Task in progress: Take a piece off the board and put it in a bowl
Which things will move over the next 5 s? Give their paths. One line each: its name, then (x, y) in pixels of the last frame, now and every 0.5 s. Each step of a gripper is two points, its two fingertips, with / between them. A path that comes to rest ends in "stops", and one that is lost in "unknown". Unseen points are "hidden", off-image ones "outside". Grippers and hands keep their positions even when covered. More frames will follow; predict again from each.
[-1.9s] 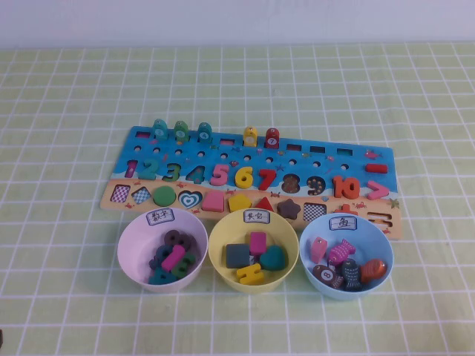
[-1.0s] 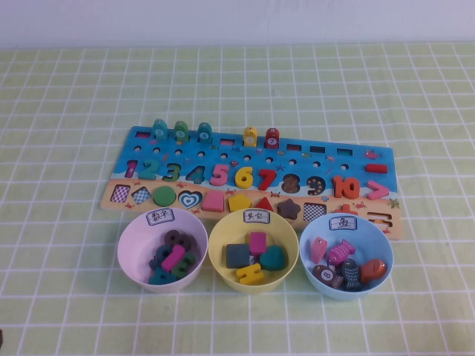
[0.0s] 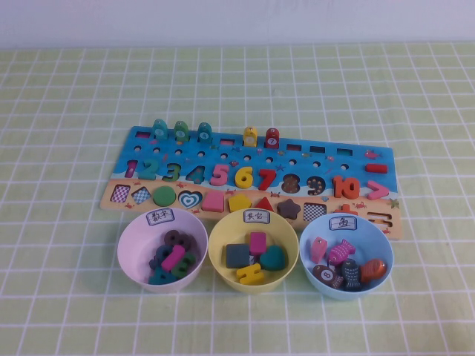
robot's left gripper: outside outside outside (70, 124)/(70, 124) (112, 160)/(112, 160) (134, 167)/(148, 174) (140, 159)/(164, 166) (140, 168)/(162, 176) (140, 168)/(159, 174) (138, 167)/(157, 174) (140, 171)/(158, 178)

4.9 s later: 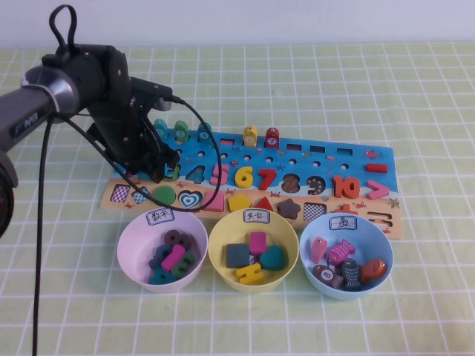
teal number 2 piece: (148, 169) (146, 165) (142, 150) (138, 135) hidden hidden hidden (151, 257) stops
robot's left gripper: (139, 172)/(158, 178) (145, 162)/(156, 166) (142, 156)/(153, 160) (128, 109)/(139, 113) (161, 218)/(172, 227) (165, 245)/(175, 253) (151, 238)/(167, 253) (159, 189)/(163, 192) (97, 233)/(98, 234) outside outside

